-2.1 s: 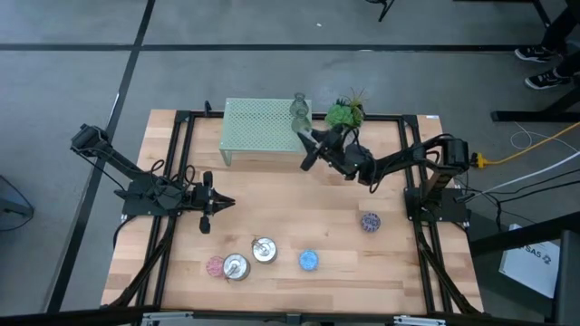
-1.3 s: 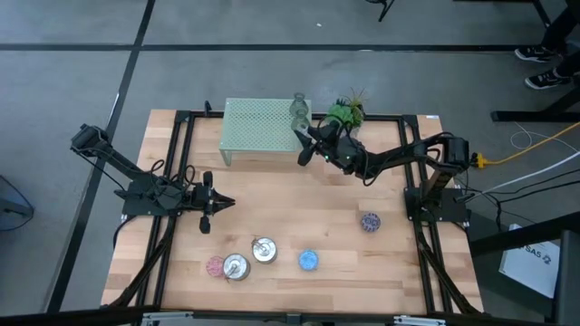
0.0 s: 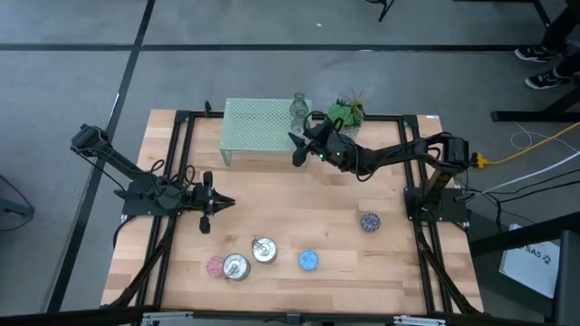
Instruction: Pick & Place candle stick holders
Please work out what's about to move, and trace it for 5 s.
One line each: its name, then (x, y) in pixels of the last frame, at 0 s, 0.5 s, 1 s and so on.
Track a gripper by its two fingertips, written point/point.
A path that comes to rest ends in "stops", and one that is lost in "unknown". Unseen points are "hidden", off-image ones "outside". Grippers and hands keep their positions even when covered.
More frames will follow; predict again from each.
robot's right gripper: (289, 133)/(296, 127) (292, 131)/(299, 126) (290, 136)/(296, 130) (291, 132)/(297, 127) (292, 132)/(301, 123) (292, 133)/(303, 123) (292, 130)/(302, 123) (292, 129)/(302, 122) (287, 127)/(297, 118) (286, 120)/(296, 110) (313, 153)/(315, 151)

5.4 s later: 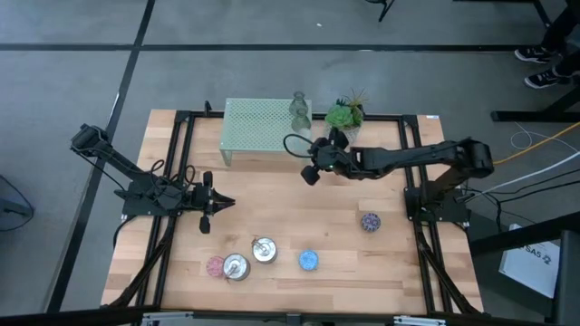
robot's right gripper: (309, 151)/(309, 151) (306, 148)/(306, 148) (304, 145)/(304, 145) (318, 149)/(318, 149) (312, 143)/(312, 142) (312, 151)/(312, 151) (325, 215)/(325, 215) (332, 238)/(333, 233) (333, 250)/(336, 233) (349, 259)/(353, 243) (364, 250)/(371, 233)

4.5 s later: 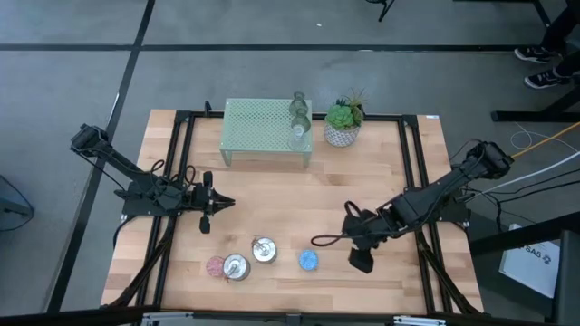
purple patterned candle tin: hidden hidden hidden hidden hidden hidden hidden (333, 225) (323, 224) (308, 222) (299, 222)
robot's right gripper: (349, 259)/(353, 243) (364, 250)/(371, 233) (368, 234)/(380, 213) (364, 231)/(377, 214) (363, 231)/(374, 216) (353, 234)/(361, 222) (344, 234)/(352, 222) (336, 232)/(343, 218) (320, 231)/(324, 216) (306, 229)/(306, 212) (297, 229)/(296, 211)

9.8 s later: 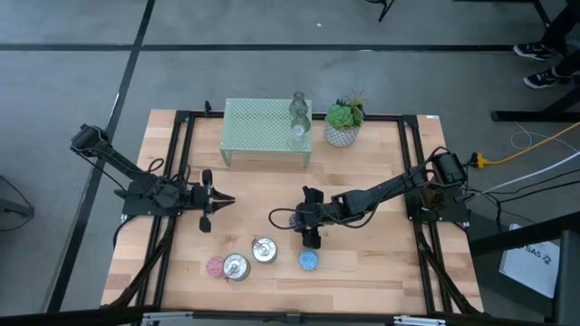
purple patterned candle tin: (298, 222) (298, 222) (298, 222) (298, 223) (298, 224) (292, 230) (285, 237) (281, 241) (280, 242) (277, 241) (267, 219)
robot's left gripper: (235, 200)/(235, 201) (235, 199)/(235, 200) (235, 196)/(235, 198) (237, 196)/(237, 205) (253, 206)/(252, 219) (273, 219)/(271, 232) (278, 230)/(272, 245) (280, 232)/(273, 245) (282, 238)/(277, 247) (280, 238)/(276, 247) (264, 217)/(261, 227)
robot's right gripper: (296, 230)/(298, 212) (296, 230)/(298, 213) (296, 230)/(298, 213) (296, 231)/(298, 213) (296, 233)/(298, 216) (287, 242)/(286, 224) (282, 248)/(278, 229) (281, 249)/(277, 230) (281, 250)/(276, 231) (279, 249)/(276, 229) (277, 246)/(276, 223)

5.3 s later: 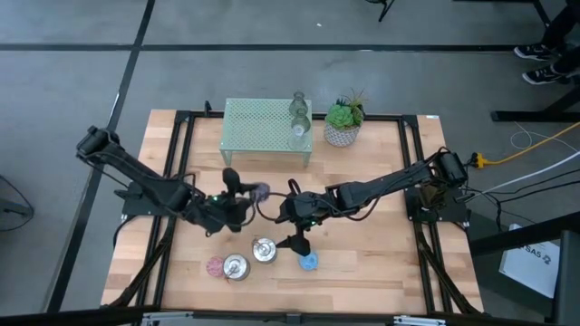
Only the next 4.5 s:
purple patterned candle tin: (260, 192) (264, 158) (263, 143) (264, 141) stops
robot's left gripper: (258, 187)/(258, 196) (262, 153)/(263, 162) (260, 139)/(261, 147) (260, 135)/(261, 144) (260, 134)/(263, 146) (261, 131)/(266, 145) (260, 133)/(266, 148) (259, 132)/(266, 147) (248, 144)/(255, 159) (250, 145)/(255, 155)

